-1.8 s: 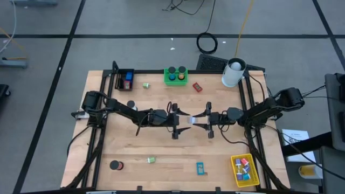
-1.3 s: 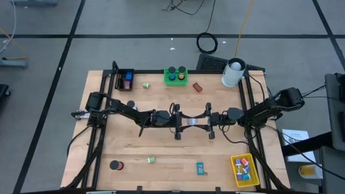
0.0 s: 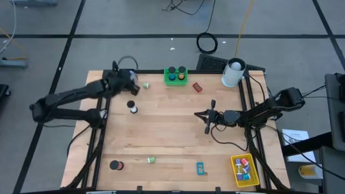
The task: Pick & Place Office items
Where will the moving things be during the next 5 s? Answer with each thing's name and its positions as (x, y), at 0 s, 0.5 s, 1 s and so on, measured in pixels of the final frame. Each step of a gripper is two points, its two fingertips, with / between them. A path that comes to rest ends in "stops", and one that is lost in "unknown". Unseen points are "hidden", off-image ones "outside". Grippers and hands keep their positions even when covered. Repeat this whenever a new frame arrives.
pale blue-white small box: (133, 76) hidden hidden (123, 78) stops
white bottle with black cap: (132, 107) (132, 107) (132, 107) (132, 107) (132, 107) (132, 107) (132, 107) (132, 107) hidden hidden (153, 99)
robot's left gripper: (129, 77)/(134, 80) (120, 74)/(124, 75) (120, 74)/(125, 75) (119, 74)/(126, 75) (117, 70)/(122, 72) (133, 86)/(133, 86) (129, 97)/(131, 101) (128, 96)/(135, 105) (129, 100)/(135, 109) (130, 102)/(134, 109) (137, 96)/(140, 102)

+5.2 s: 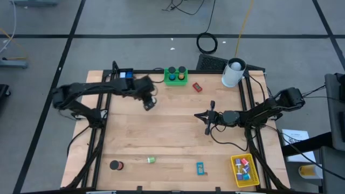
robot's left gripper: (148, 94)/(151, 100) (164, 89)/(166, 95) (164, 88)/(167, 95) (165, 87)/(168, 96) (166, 87)/(168, 94) (165, 76)/(168, 82) (165, 71)/(169, 76) (165, 70)/(169, 76) (165, 71)/(169, 76) (165, 71)/(169, 76) (165, 75)/(170, 81)

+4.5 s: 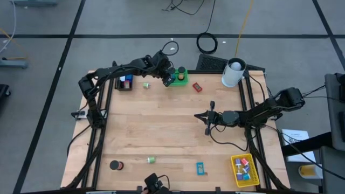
small red box: (197, 87) (197, 87) (197, 87) (197, 87) (197, 87) (197, 87) (197, 87) (197, 87) (196, 89) (192, 97) (188, 105)
robot's left gripper: (165, 71)/(169, 76) (165, 75)/(170, 81) (162, 71)/(168, 79) (160, 75)/(162, 80) (166, 101)/(166, 101) (166, 114)/(166, 115) (167, 113)/(167, 113) (169, 110)/(169, 110) (169, 110)/(169, 111) (169, 108)/(169, 109) (173, 107)/(174, 112)
robot's right gripper: (194, 115)/(194, 115) (194, 116)/(194, 116) (194, 116)/(194, 116) (194, 116)/(194, 116) (194, 116)/(194, 116) (199, 102)/(199, 102) (199, 92)/(203, 90) (195, 90)/(202, 86) (197, 90)/(201, 87) (198, 94)/(201, 91) (188, 109)/(191, 104)

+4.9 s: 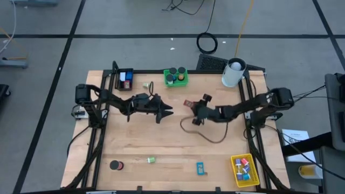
small red box: (189, 104) (182, 110) (178, 113) (178, 112) (177, 110) (157, 92) (130, 81) (124, 78) hidden hidden hidden
robot's left gripper: (172, 108)/(173, 113) (175, 107)/(176, 113) (176, 108)/(177, 114) (176, 111)/(176, 113) (175, 109)/(176, 111) (157, 91)/(158, 93) (127, 82)/(129, 82) (122, 78)/(124, 79) (122, 76)/(124, 77) (121, 75)/(124, 76) (119, 74)/(125, 75)
robot's right gripper: (191, 107)/(193, 102) (184, 113)/(186, 108) (180, 116)/(182, 110) (180, 116)/(181, 110) (183, 115)/(188, 105) (194, 112)/(198, 107) (194, 113)/(195, 111) stops

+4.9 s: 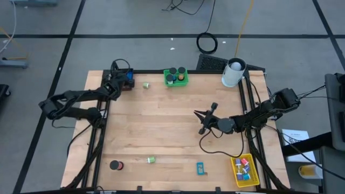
robot's left gripper: (119, 75)/(125, 76) (133, 85)/(136, 88) (152, 111)/(152, 112) (156, 126)/(156, 127) (158, 130)/(158, 131) (161, 132)/(161, 133) (161, 130)/(161, 133) (161, 134)/(161, 136) (155, 141)/(155, 142) (158, 144)/(159, 151) (154, 149)/(155, 161)

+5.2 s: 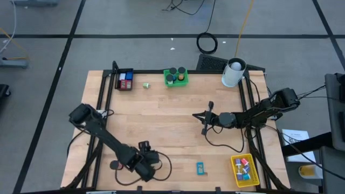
robot's left gripper: (153, 153)/(154, 166) (151, 155)/(152, 165) (150, 156)/(150, 163) (149, 150)/(151, 155) (148, 143)/(152, 152) (149, 144)/(151, 150) (150, 141)/(152, 150) (149, 144)/(149, 150) (163, 144)/(163, 149) (176, 131)/(175, 136) (178, 125)/(177, 130)
robot's right gripper: (192, 115)/(192, 115) (192, 115)/(192, 115) (192, 115)/(192, 115) (192, 115)/(192, 115) (192, 115)/(192, 115) (192, 115)/(192, 115) (192, 115)/(192, 115) (192, 115)/(192, 115) (192, 115)/(192, 115) (192, 114)/(192, 114) (185, 123)/(185, 120)

